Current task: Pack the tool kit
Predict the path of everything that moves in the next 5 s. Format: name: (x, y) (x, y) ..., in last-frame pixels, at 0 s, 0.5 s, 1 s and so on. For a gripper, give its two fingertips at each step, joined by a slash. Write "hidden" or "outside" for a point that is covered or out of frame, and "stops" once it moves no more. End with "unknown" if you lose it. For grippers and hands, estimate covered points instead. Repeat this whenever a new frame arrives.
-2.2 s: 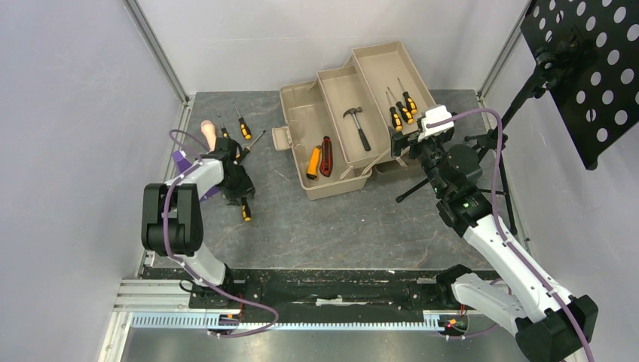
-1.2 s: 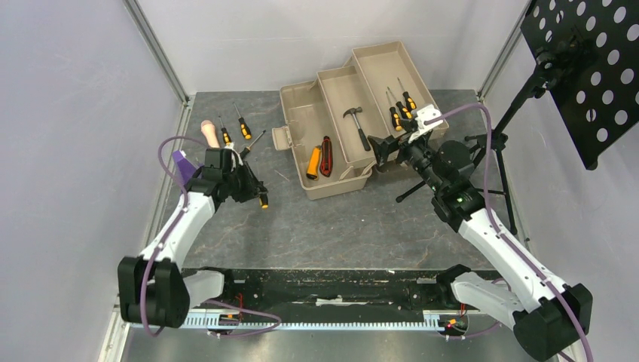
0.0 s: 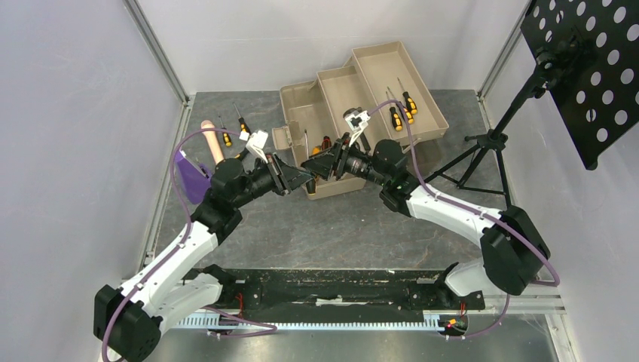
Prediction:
black and yellow screwdriver: (310, 168) (321, 154) (367, 101) hidden hidden (421, 107) stops
long black and yellow screwdriver: (246, 151) (246, 151) (246, 151) (246, 151) (246, 151) (246, 151) (246, 151) (246, 156) (257, 170) (267, 174) (283, 173)
robot's left gripper: (311, 173)/(314, 173) (301, 171)/(310, 171) (238, 175)/(266, 171) (228, 187)/(255, 181) (227, 181)/(255, 177) (230, 161)/(256, 158) (232, 159)/(255, 156) (240, 162)/(252, 160) (253, 180)/(260, 178) (262, 187)/(268, 185) (279, 179)/(283, 178)
robot's right gripper: (302, 163)/(308, 158) (304, 156)/(305, 155) (368, 93)/(370, 92) (414, 96)/(417, 95) (408, 96)/(431, 87) (391, 119)/(417, 110) (380, 130)/(403, 117) (380, 130)/(404, 117) (381, 132)/(404, 119) (370, 134)/(388, 122) (326, 157)/(338, 148)

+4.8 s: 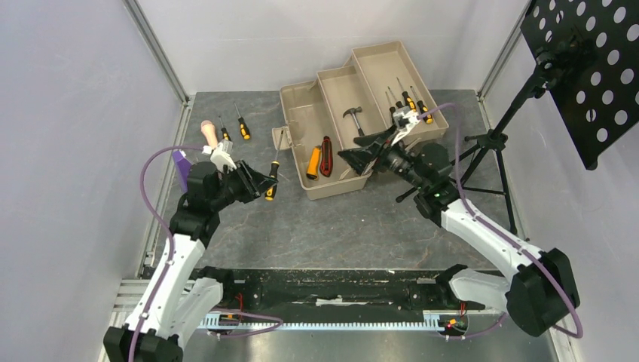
long black and yellow screwdriver: (273, 175) (306, 170) (313, 169) (343, 142) (391, 101) (389, 106) (385, 113) stops
robot's left gripper: (271, 181)/(276, 179) (303, 181)/(306, 181) (313, 180)/(316, 180) (268, 169)/(292, 164) (219, 180)/(248, 173) (218, 186)/(246, 179) (222, 180)/(249, 172) (224, 151)/(245, 142) (237, 136)/(252, 128) (246, 136)/(252, 133) (249, 140)/(255, 136)
robot's right gripper: (340, 150)/(353, 139) (311, 161)/(321, 155) (309, 160)/(309, 159) (338, 132)/(340, 131) (391, 83)/(395, 81) (382, 100)/(392, 95) (389, 101)/(415, 92) (398, 129)/(428, 122) (396, 128)/(426, 120) (394, 129)/(424, 121) (388, 131)/(416, 122)

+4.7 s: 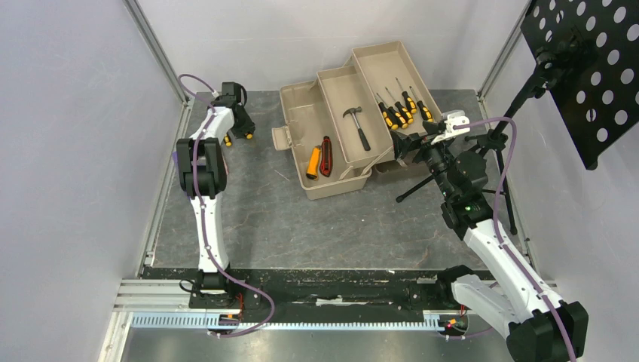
black and yellow screwdriver: (246, 125) (247, 118) (251, 113) (272, 126) (283, 133) (289, 138) (316, 128) (376, 106) (410, 94) hidden (415, 106)
robot's left gripper: (246, 136)/(252, 133) (247, 125)/(253, 121) (245, 125)/(250, 120) (263, 142)/(266, 138) (274, 153)/(276, 151) (280, 160)/(281, 158) (269, 164)/(279, 158) (224, 174)/(251, 165) (218, 182)/(246, 174) stops
robot's right gripper: (393, 129)/(422, 121) (382, 133)/(408, 123) (362, 141)/(380, 131) (313, 146)/(322, 140) (287, 140)/(293, 140) (283, 133)/(284, 133) (299, 127)/(300, 127) (372, 92)/(376, 91) (420, 79)/(424, 77) (416, 92)/(428, 86) (417, 92)/(436, 85)

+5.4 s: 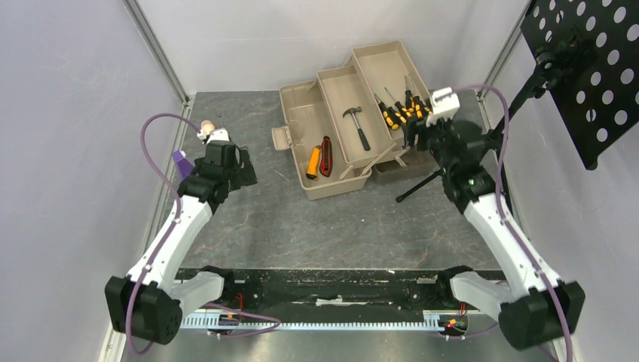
small black and yellow screwdriver: hidden hidden (227, 135) (232, 138) (236, 139) (240, 131) (258, 134) (279, 141) (288, 144) (295, 150) hidden
robot's left gripper: (220, 182)/(248, 174) (222, 151)/(245, 142) (221, 146)/(236, 139) (230, 142)/(235, 140) (239, 150)/(243, 147) (240, 137)/(245, 133) (257, 148)/(260, 144) (280, 162)/(282, 160) (288, 166)/(290, 165) (272, 169)/(286, 165) (237, 180)/(263, 174)
robot's right gripper: (404, 123)/(427, 116) (401, 152)/(427, 144) (408, 151)/(438, 141) (407, 151)/(438, 141) (397, 154)/(425, 143) (369, 157)/(389, 142) (325, 150)/(339, 140) (289, 146)/(300, 140) (281, 146)/(284, 144) (302, 136)/(303, 135) (397, 79)/(399, 78)

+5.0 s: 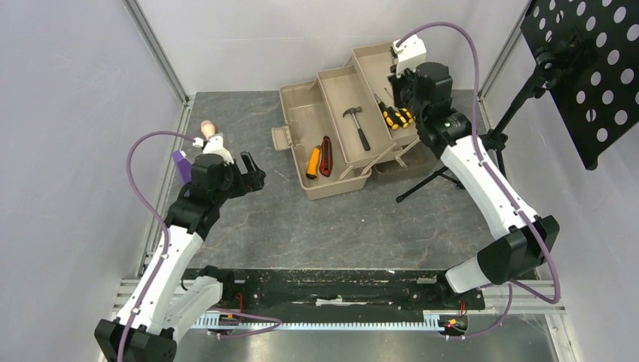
black and yellow screwdriver: hidden hidden hidden (425, 108) (423, 109) (397, 115) (375, 116) (367, 116) stops
long black and yellow screwdriver: (384, 113) (384, 113) (384, 113) (384, 113) (382, 113) (356, 118) (333, 119) (323, 119) stops
black and yellow screwdriver: hidden hidden hidden (415, 106) (413, 107) (389, 111) (366, 112) (358, 112) stops
small black and yellow screwdriver: hidden hidden hidden (395, 92) (393, 92) (368, 97) (345, 98) (336, 98) stops
beige cantilever toolbox: (359, 122) (359, 122) (359, 122) (359, 122) (357, 122) (335, 127) (313, 130) (305, 131) stops
robot's left gripper: (237, 180)/(263, 173) (236, 184)/(262, 178) (249, 185)/(274, 178) (272, 175)/(296, 168) (285, 166)/(298, 162) (274, 164)/(274, 164) (244, 171)/(244, 171) (237, 174)/(239, 174) stops
robot's right gripper: (396, 80)/(398, 79) (400, 76)/(406, 74) (398, 91)/(426, 81) (409, 126)/(442, 122) (417, 130)/(451, 130) (417, 133)/(451, 132) (410, 137)/(442, 136) (384, 149)/(406, 144) (377, 153)/(391, 149) (377, 154)/(386, 152) (378, 153)/(384, 151)

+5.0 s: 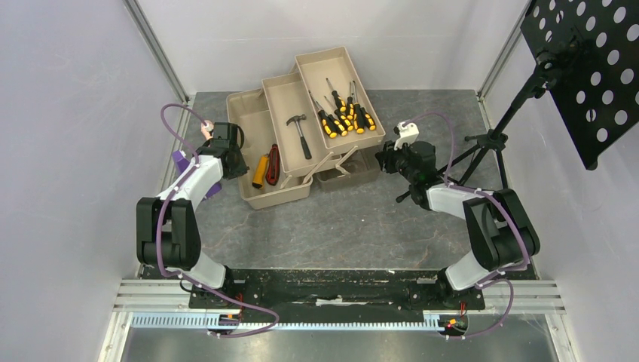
black and yellow screwdriver: (366, 116) (367, 117) (372, 133) (371, 146) (370, 146) (370, 145) (370, 144) (364, 142) (354, 137) (353, 135) hidden
long black and yellow screwdriver: (323, 119) (323, 119) (328, 133) (326, 143) (326, 143) (326, 142) (324, 142) (318, 141) (308, 139) (309, 145) (314, 150)
black and yellow screwdriver: (357, 112) (358, 112) (364, 129) (363, 142) (362, 142) (362, 141) (361, 140) (356, 138) (346, 134) (345, 134) hidden
small black and yellow screwdriver: (335, 98) (336, 98) (344, 111) (345, 122) (344, 122) (344, 121) (342, 119) (335, 117) (323, 114) (318, 118) hidden
beige cantilever toolbox: (305, 131) (305, 131) (310, 140) (309, 147) (309, 146) (309, 146) (309, 146) (312, 145) (314, 144) (317, 143) (327, 137)
robot's left gripper: (237, 174)/(241, 173) (238, 175)/(241, 174) (239, 184)/(243, 182) (232, 185)/(238, 184) (229, 184)/(237, 181) (229, 184)/(237, 181) (230, 184)/(238, 181) (227, 181)/(239, 176) (225, 181)/(241, 175) (240, 192)/(256, 181) (274, 193)/(283, 183)
robot's right gripper: (378, 153)/(385, 151) (377, 150)/(379, 150) (383, 171)/(384, 171) (375, 189)/(383, 188) (377, 171)/(389, 169) (374, 172)/(380, 171) (379, 166)/(379, 166) (383, 156)/(383, 156) (384, 141)/(384, 141) (383, 117)/(383, 117) (367, 110)/(367, 110)

